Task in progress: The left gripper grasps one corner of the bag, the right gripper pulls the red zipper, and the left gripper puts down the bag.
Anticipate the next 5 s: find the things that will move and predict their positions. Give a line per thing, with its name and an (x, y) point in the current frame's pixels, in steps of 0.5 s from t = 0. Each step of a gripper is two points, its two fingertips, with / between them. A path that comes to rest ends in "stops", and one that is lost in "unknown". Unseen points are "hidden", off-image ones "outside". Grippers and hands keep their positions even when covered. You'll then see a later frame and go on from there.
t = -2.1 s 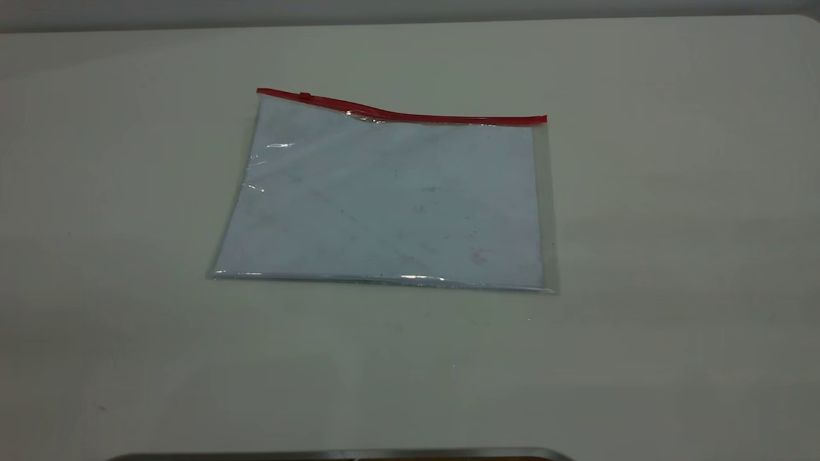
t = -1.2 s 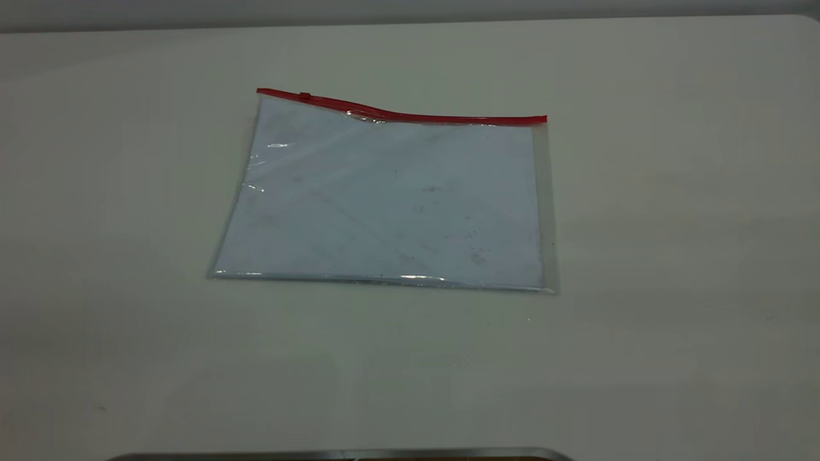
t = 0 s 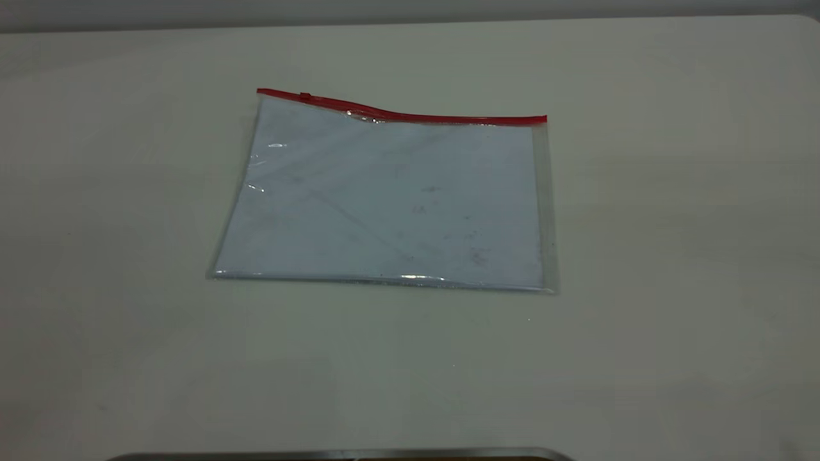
robot's left gripper: outside outside (65, 5)/outside (192, 79)/(224, 70) (266, 129)/(292, 122) (296, 124)/(298, 124) (303, 88)/(304, 91) (320, 95)/(320, 98) stops
robot's right gripper: outside outside outside (471, 7)/(505, 9) (471, 7)/(504, 9) (456, 1)/(488, 3) outside (326, 55)/(345, 57) (326, 61)/(347, 63) (331, 62)/(351, 62) (330, 69)/(351, 69)

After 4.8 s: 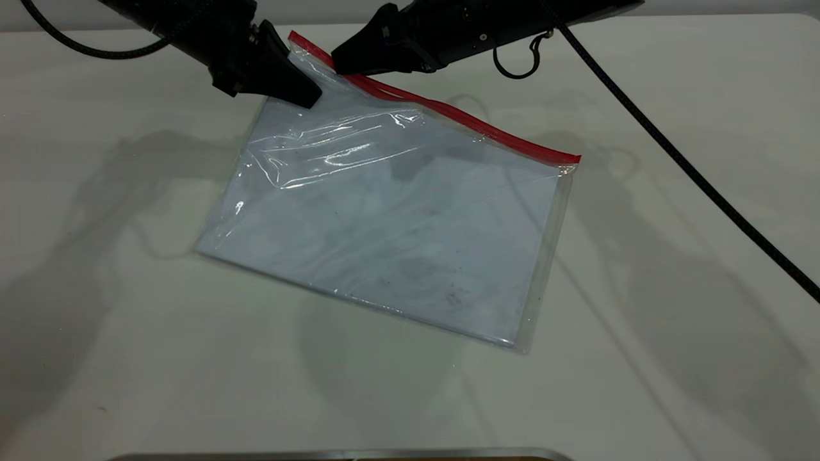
clear plastic bag with red zipper: (391, 205) (391, 205) (388, 207) (344, 167) (317, 144) (297, 125) (306, 133) (334, 199) (347, 229) stops
robot's left gripper: (319, 95)/(319, 99) (319, 95)/(320, 99) (316, 95)/(316, 97) (287, 33)/(287, 35) outside outside outside (298, 75)/(310, 71) outside outside outside
robot's right gripper: (332, 63)/(352, 64) (326, 74)/(343, 73) (332, 72)/(334, 72) (341, 43)/(342, 44) (392, 83)/(393, 83) (488, 144)/(489, 144) (512, 145)/(516, 142) outside outside outside outside

